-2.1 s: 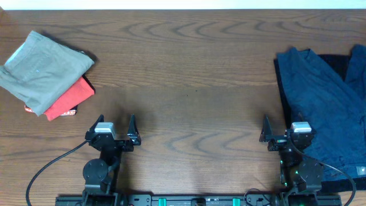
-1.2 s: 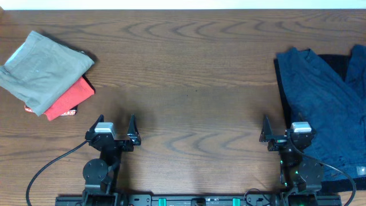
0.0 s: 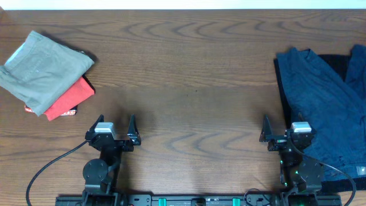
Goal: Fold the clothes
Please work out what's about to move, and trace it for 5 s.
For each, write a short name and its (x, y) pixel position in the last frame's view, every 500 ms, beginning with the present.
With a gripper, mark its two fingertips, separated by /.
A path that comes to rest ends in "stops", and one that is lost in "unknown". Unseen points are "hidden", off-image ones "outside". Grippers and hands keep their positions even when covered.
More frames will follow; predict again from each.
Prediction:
robot's left gripper: (104, 116)/(133, 116) (104, 116)/(133, 116) (105, 116)/(133, 116) (109, 114)/(137, 113) (120, 119)/(147, 117) stops
robot's right gripper: (266, 115)/(297, 113) (266, 115)/(297, 113) (265, 115)/(296, 114) (269, 115)/(301, 115) (267, 120)/(297, 122) (293, 137)/(312, 144) (299, 138)/(310, 143) (292, 132)/(292, 132) (280, 96)/(280, 96) (277, 123)/(292, 127) (287, 129)/(295, 131)

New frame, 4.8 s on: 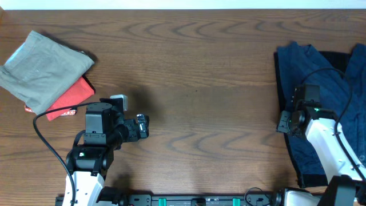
navy blue shorts: (325, 110) (325, 110) (328, 93) (297, 102) (287, 100) (278, 98) (272, 97) (267, 97) (182, 83) (176, 81) (172, 80)
robot's left gripper: (122, 120)/(148, 118) (122, 120)/(148, 118) (122, 120)/(148, 118) (122, 118)/(148, 117) (122, 114)/(148, 113) (149, 119)/(172, 118) (190, 122)/(210, 123) (197, 128)/(197, 128) (114, 53)/(124, 48) (121, 114)/(142, 100) (130, 135)/(152, 123)
robot's right gripper: (282, 125)/(299, 130) (292, 130)/(292, 130) (309, 84)/(309, 84) (245, 78)/(245, 78) (216, 93)/(241, 91) (256, 102)/(286, 107) (262, 106)/(292, 113) (264, 108)/(294, 115) (265, 107)/(295, 115) (279, 95)/(288, 98) (271, 95)/(274, 96)

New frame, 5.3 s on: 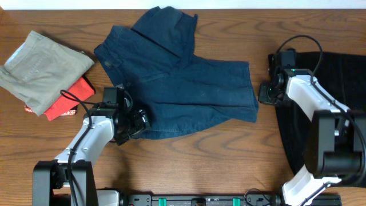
navy blue shorts: (172, 80) (172, 80) (171, 83) (169, 86) (169, 88) (169, 88) (169, 88) (167, 88) (166, 89) (165, 91) (165, 93)
robot's left gripper: (131, 134)/(150, 124) (136, 130)/(143, 126) (139, 129)/(140, 129) (138, 144)/(139, 144) (138, 146)/(138, 146) (138, 146)/(138, 146) (138, 146)/(138, 146) (132, 141)/(133, 140) (137, 133)/(137, 133) (134, 139)/(135, 139) (134, 139)/(135, 139)
robot's right gripper: (267, 100)/(269, 100) (304, 107)/(308, 110) (283, 95)/(293, 101) (252, 123)/(265, 131) (241, 116)/(253, 127) (242, 127)/(248, 132) (248, 130)/(248, 130) (271, 100)/(271, 100) (280, 100)/(290, 106) (256, 132)/(270, 143) (250, 132)/(263, 147)

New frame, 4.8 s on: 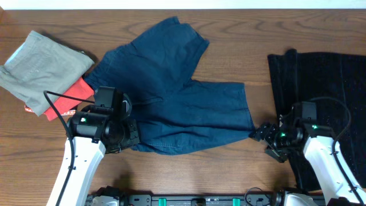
navy blue shorts: (165, 93) (165, 93) (165, 93) (165, 91) (186, 95) (193, 109) (195, 98) (185, 98) (175, 97) (166, 96) (166, 97)
robot's left gripper: (134, 139)/(135, 139) (134, 139)/(135, 139) (134, 139)/(135, 139) (135, 135)/(135, 135) (153, 136)/(154, 136) (155, 159)/(155, 159) (138, 136)/(139, 136) (124, 120)/(124, 119) (113, 115)/(114, 114) (96, 130)/(110, 107) (93, 132)/(109, 110)
robot's right gripper: (251, 136)/(265, 150) (247, 127)/(259, 141) (245, 123)/(254, 133) (247, 129)/(247, 129) (292, 101)/(292, 101) (303, 101)/(303, 101) (271, 64)/(271, 64) (235, 44)/(235, 44) (215, 41)/(215, 41) (205, 42)/(218, 39) (212, 67)/(224, 65)

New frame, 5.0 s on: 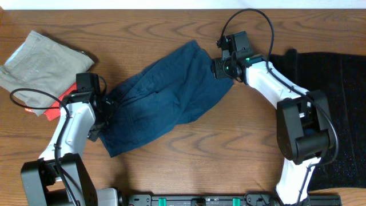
navy blue shorts: (166, 97) (162, 98) (195, 99) (204, 98) (204, 98) (204, 99) (195, 102) (184, 102) (188, 101) (193, 100) (195, 101)
robot's left gripper: (93, 132)/(109, 110) (84, 117)/(102, 95) (97, 127)/(116, 106) (128, 118)/(150, 107) (136, 123)/(159, 115) (146, 119)/(147, 119) (137, 119)/(138, 119) (134, 105)/(134, 105) (144, 92)/(145, 92) (146, 93)/(147, 93) (173, 86)/(174, 86)
robot's right gripper: (212, 67)/(224, 65) (215, 80)/(215, 80) (254, 93)/(254, 93) (250, 76)/(275, 82) (245, 72)/(271, 77) (239, 74)/(264, 77) (230, 81)/(236, 81) (176, 116)/(176, 116) (173, 116)/(177, 115) (227, 92)/(232, 92) (218, 103)/(223, 102)

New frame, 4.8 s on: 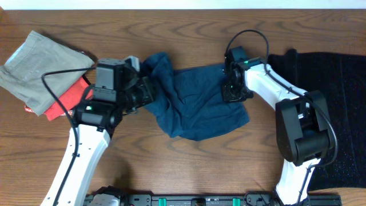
navy blue shorts: (196, 99) (194, 104) (191, 107) (190, 107) (190, 107) (192, 107) (180, 98) (64, 41) (56, 64) stops
robot's left gripper: (155, 87)/(156, 87) (195, 91)/(196, 91) (196, 101)/(200, 100) (182, 96)/(198, 95) (146, 96)/(167, 89) (162, 100)/(178, 94) (161, 92)/(162, 92) (48, 35)/(49, 35) (12, 87)/(27, 64) (17, 59)/(35, 36) (121, 88)/(148, 82)
robot's right gripper: (228, 100)/(232, 99) (203, 112)/(208, 110) (225, 103)/(237, 102) (228, 86)/(243, 86) (205, 108)/(217, 106) (213, 117)/(221, 117) (224, 116)/(235, 116) (234, 99)/(249, 100) (234, 102)/(250, 103) (226, 94)/(253, 94) (244, 90)/(271, 96)

